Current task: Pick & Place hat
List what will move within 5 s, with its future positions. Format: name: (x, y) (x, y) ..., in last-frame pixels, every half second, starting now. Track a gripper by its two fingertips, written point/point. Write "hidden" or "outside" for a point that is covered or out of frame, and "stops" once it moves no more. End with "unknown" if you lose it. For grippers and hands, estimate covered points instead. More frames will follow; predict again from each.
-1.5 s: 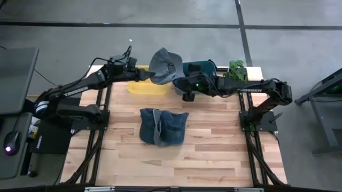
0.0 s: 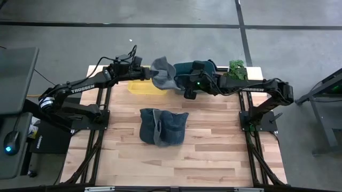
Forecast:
light gray cap: (165, 74) (162, 72) (158, 70) (156, 69) (155, 70) (155, 71) (155, 72) (156, 73) (157, 73) (156, 73) (153, 73)
robot's left gripper: (158, 71)/(158, 71) (154, 62)/(154, 62) (152, 63)/(152, 63) (154, 65)/(154, 65) (154, 66)/(154, 66) (154, 66)/(154, 66) (153, 66)/(153, 66) (155, 68)/(155, 68) (156, 68)/(156, 68) (155, 70)/(155, 70) (149, 73)/(149, 74)
robot's right gripper: (183, 79)/(185, 73) (194, 82)/(197, 74) (197, 85)/(200, 78) (199, 87)/(203, 80) (199, 95)/(203, 89) (203, 98)/(207, 92) stops

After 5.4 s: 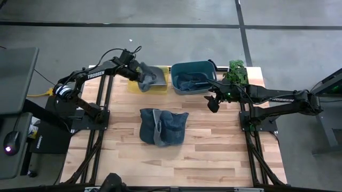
robot's left gripper: (143, 79)/(143, 79) (143, 79)/(143, 79) (145, 80)/(146, 80) (145, 80)/(147, 81) (139, 64)/(145, 66) (142, 66)/(147, 68) (148, 78)/(152, 81) (153, 92)/(157, 97) (146, 104)/(150, 111) (143, 115)/(146, 123) (146, 118)/(148, 126)
robot's right gripper: (204, 97)/(208, 91) (205, 97)/(208, 91) (205, 98)/(209, 91) (205, 98)/(208, 92) (205, 98)/(208, 92) (206, 100)/(209, 93) (208, 105)/(210, 98) (203, 110)/(206, 105) (199, 119)/(201, 117) (197, 131)/(197, 125) (182, 151)/(182, 142)

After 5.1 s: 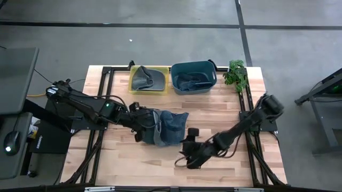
blue denim cap: (173, 127) (173, 127) (173, 127) (173, 127) (169, 124) (166, 125) (179, 115) (191, 105) (204, 94) (210, 91) (217, 87)
gray denim cap: (163, 128) (163, 128) (163, 128) (163, 128) (161, 128) (158, 135) stops
dark teal cap: (151, 126) (151, 126) (151, 126) (151, 126) (149, 127) (145, 140) stops
robot's left gripper: (149, 119)/(151, 127) (155, 126)/(156, 134) (155, 126)/(156, 135) (155, 127)/(156, 136) (155, 128)/(156, 136) (155, 126)/(157, 134) (154, 117)/(156, 126) (157, 106)/(160, 115) (177, 97)/(179, 104) (192, 87)/(194, 92) (202, 79)/(203, 83)
robot's right gripper: (180, 152)/(180, 143) (176, 149)/(177, 141) (177, 147)/(177, 139) (177, 142)/(178, 135) (177, 137)/(177, 135) (181, 129)/(181, 129) (193, 116)/(193, 116) (207, 108)/(207, 108) (223, 97)/(223, 97) (237, 88)/(237, 88) (244, 86)/(244, 86)

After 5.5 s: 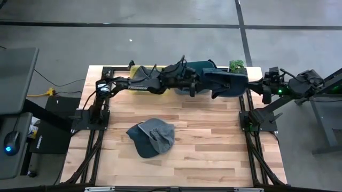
blue denim cap: (223, 83) (216, 81) (209, 80) (204, 78) (207, 74) (210, 71) (211, 74) (211, 76) (211, 78) (214, 79) (217, 75)
robot's left gripper: (212, 80)/(212, 84) (214, 80)/(215, 83) (213, 77)/(213, 77) (209, 72)/(209, 72) (209, 63)/(209, 63) (211, 60)/(211, 60) (212, 63)/(212, 63) (214, 68)/(214, 68) (213, 76)/(213, 76) (212, 77)/(212, 77) (209, 63)/(212, 68)
robot's right gripper: (244, 85)/(244, 85) (244, 83)/(244, 83) (244, 83)/(244, 82) (243, 86)/(244, 83) (239, 93)/(240, 88) (232, 91)/(234, 84) (229, 92)/(232, 83) (224, 89)/(227, 81) (225, 85)/(226, 84) (229, 85)/(229, 84) (233, 82)/(233, 82)

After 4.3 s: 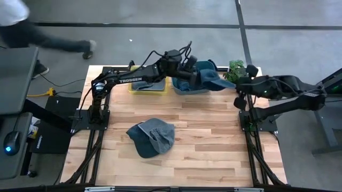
blue denim cap: (213, 80) (215, 77) (222, 73) (220, 72) (212, 69) (205, 65) (204, 67) (202, 68) stops
robot's left gripper: (212, 80)/(212, 80) (211, 71)/(213, 74) (207, 58)/(210, 65) (200, 56)/(202, 67) (184, 54)/(185, 65) (182, 56)/(179, 66) (182, 56)/(178, 65) (187, 63)/(182, 70) (183, 65)/(183, 65) (184, 65)/(184, 66) (182, 63)/(180, 71)
robot's right gripper: (228, 84)/(228, 84) (230, 84)/(231, 84) (238, 79)/(238, 79) (233, 81)/(233, 81) (219, 80)/(219, 80) (217, 78)/(217, 78) (216, 79)/(216, 79) stops

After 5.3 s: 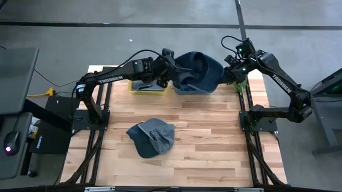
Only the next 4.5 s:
robot's left gripper: (173, 59)/(172, 68) (172, 55)/(174, 65) (172, 58)/(175, 61) (178, 63)/(181, 65) (188, 62)/(191, 64) (191, 64)/(192, 64) (191, 64)/(192, 64) (193, 61)/(193, 61) (202, 57)/(202, 57) (202, 56)/(202, 56)
robot's right gripper: (215, 82)/(215, 82) (215, 83)/(215, 83) (215, 83)/(215, 83) (214, 79)/(214, 79) (213, 77)/(213, 77) (213, 78)/(213, 78) (214, 78)/(214, 77) (224, 75)/(227, 73) (230, 81)/(232, 78) (220, 80)/(221, 74)

